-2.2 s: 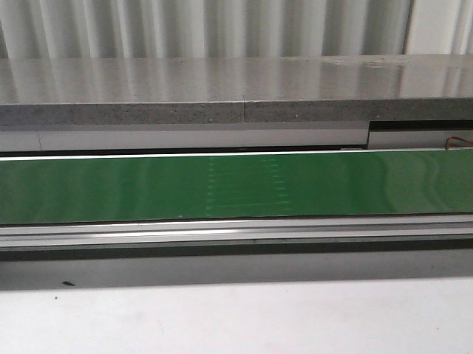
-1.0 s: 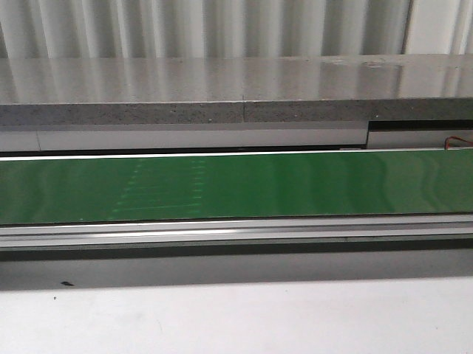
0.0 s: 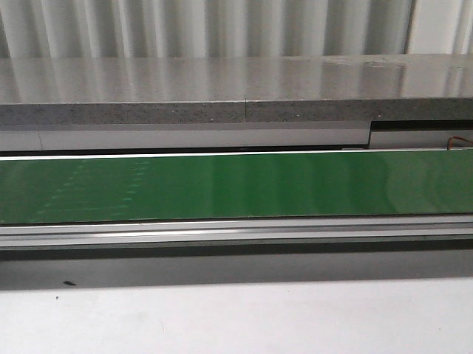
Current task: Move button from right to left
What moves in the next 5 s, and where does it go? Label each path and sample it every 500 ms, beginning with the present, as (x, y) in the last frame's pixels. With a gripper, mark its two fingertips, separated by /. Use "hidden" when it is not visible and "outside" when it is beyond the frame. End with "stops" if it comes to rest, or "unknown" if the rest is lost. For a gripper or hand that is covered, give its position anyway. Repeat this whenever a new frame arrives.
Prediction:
yellow push button with blue base: hidden hidden hidden hidden hidden hidden hidden hidden (467, 163) (445, 165) (412, 166)

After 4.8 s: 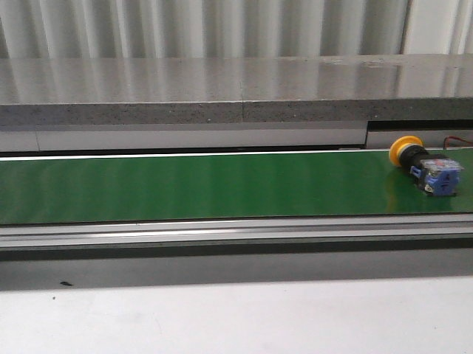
yellow push button with blue base: (426, 166) (391, 167) (357, 168) (324, 169) (291, 170) (257, 171) (223, 172) (190, 173) (161, 169) (120, 155) hidden
robot's left gripper: outside outside outside outside outside (81, 123)/(131, 99) (169, 167)/(222, 151) (172, 209)/(223, 198) (161, 212)/(193, 209) (79, 179)/(113, 175) outside

